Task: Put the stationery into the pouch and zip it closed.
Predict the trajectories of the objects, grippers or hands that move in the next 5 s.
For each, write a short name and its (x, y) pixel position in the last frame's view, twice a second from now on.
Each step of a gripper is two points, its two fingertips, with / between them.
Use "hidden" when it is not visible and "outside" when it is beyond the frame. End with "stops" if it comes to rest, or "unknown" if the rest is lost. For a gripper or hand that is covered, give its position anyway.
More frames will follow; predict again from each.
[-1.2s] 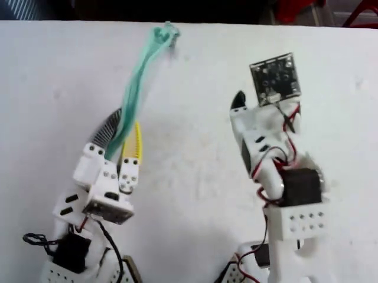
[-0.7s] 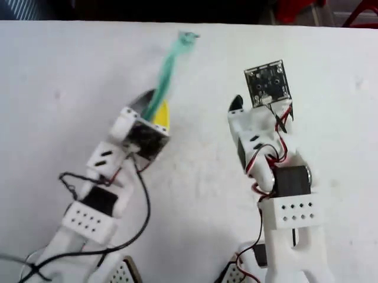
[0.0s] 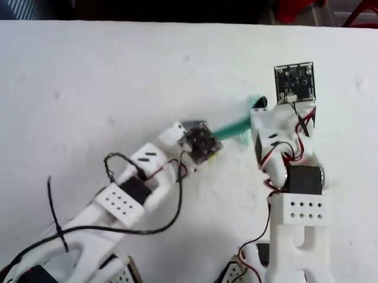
clear pouch with teal trim: (213, 132) (216, 155) (216, 168) (210, 169) (201, 170) (192, 170) (186, 170) stops
left gripper: (205, 122)/(217, 138) (198, 136)/(217, 161) (144, 144)/(156, 156) (112, 145)/(118, 147) (115, 149)/(120, 150) (118, 152)/(122, 154) (118, 149)/(121, 150) outside outside outside outside
right gripper: (263, 97)/(283, 97) (265, 110)/(283, 110) (276, 126)/(292, 128) (276, 135)/(289, 137) (265, 141)/(275, 142) (253, 147)/(261, 147) (254, 142)/(262, 142) (267, 141)/(275, 141) (282, 147)/(290, 146) (298, 153)/(305, 152) outside

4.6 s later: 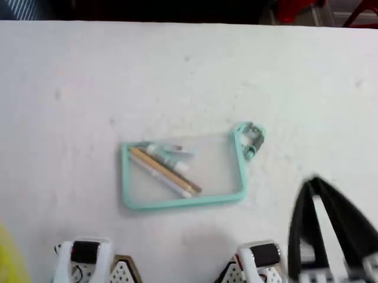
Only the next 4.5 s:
left gripper: outside outside outside (23, 160)/(27, 160) (59, 141)/(62, 142) (81, 147)/(85, 148) (97, 159)/(101, 161) (105, 169)/(109, 170) (106, 176)/(110, 177) (107, 182)/(111, 183)
right gripper: (307, 180)/(315, 176) outside outside (282, 160)/(302, 155) (266, 141)/(284, 139) (253, 150)/(270, 148) (242, 166)/(258, 164) (238, 177)/(253, 176) (238, 186)/(253, 184) (238, 193)/(253, 191)

